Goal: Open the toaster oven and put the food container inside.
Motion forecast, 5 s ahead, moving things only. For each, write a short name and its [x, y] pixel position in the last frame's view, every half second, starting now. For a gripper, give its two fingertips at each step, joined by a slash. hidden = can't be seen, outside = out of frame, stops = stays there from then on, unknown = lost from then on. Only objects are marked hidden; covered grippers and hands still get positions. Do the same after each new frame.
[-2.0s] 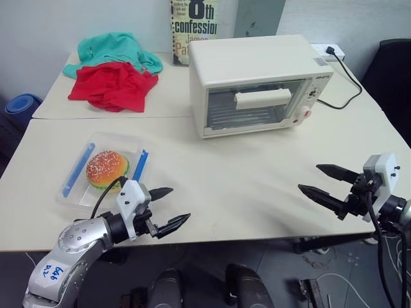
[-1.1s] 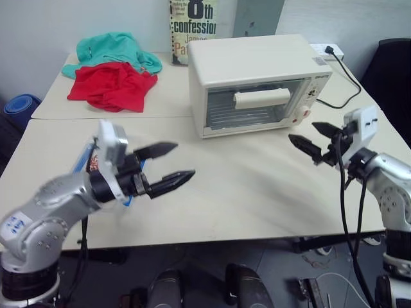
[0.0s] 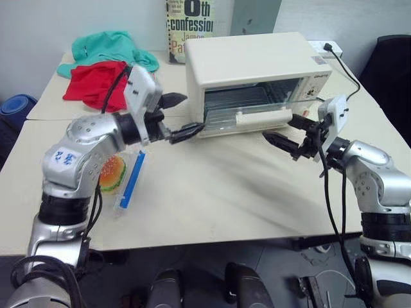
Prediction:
glass toaster oven door with white handle: [253, 117] [256, 123] [260, 134] [259, 151] [256, 155] [254, 156] stops
clear food container with blue clips and burger: [104, 172] [104, 172] [104, 172] [104, 172] [104, 172] [104, 172] [104, 172] [105, 172] [111, 174] [129, 178] [162, 173]
left gripper: [188, 97]/[205, 125] [223, 99]/[227, 107] [223, 126]/[226, 130] [221, 154]/[224, 156] [178, 163]/[188, 170] [106, 170]/[129, 186] [54, 190]/[77, 196] [76, 193]/[82, 193] [86, 198]/[90, 201] [94, 193]/[98, 194] [128, 167]/[132, 166]
right gripper: [283, 116]/[262, 133] [284, 123]/[263, 138] [298, 141]/[277, 158] [310, 145]/[293, 170] [296, 136]/[284, 164] [269, 133]/[263, 159] [250, 136]/[248, 161] [249, 141]/[247, 166] [258, 140]/[253, 166] [265, 141]/[259, 167] [289, 145]/[280, 170]

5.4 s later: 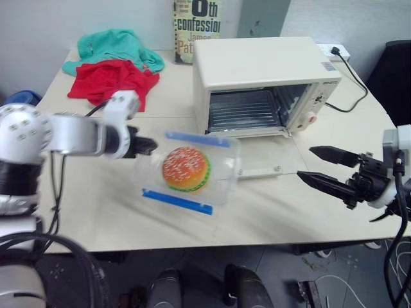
glass toaster oven door with white handle: [253, 156] [253, 156] [253, 156] [253, 156] [253, 156] [253, 156] [253, 156] [253, 156] [249, 155] [247, 154] [250, 135]
clear food container with blue clips and burger: [187, 169] [230, 158] [245, 147] [247, 148] [242, 148] [245, 147] [254, 124] [246, 109] [242, 106] stops
left gripper: [155, 147]/[158, 144] [199, 137]/[202, 134] [214, 132]/[217, 130] [216, 121]/[220, 115] [196, 121]/[199, 118] [207, 164]/[209, 163] [234, 150]/[237, 149] [239, 134]/[241, 132] [223, 123]/[226, 125] [177, 108]/[188, 134] [174, 100]/[187, 129]
right gripper: [309, 149]/[297, 173] [324, 154]/[308, 180] [326, 152]/[309, 178] [319, 149]/[301, 175] [303, 163]/[294, 176] [274, 171]/[271, 175] [282, 145]/[279, 148] [274, 124]/[271, 126] [285, 135]/[282, 137] [292, 178]/[290, 180] [299, 142]/[297, 144]

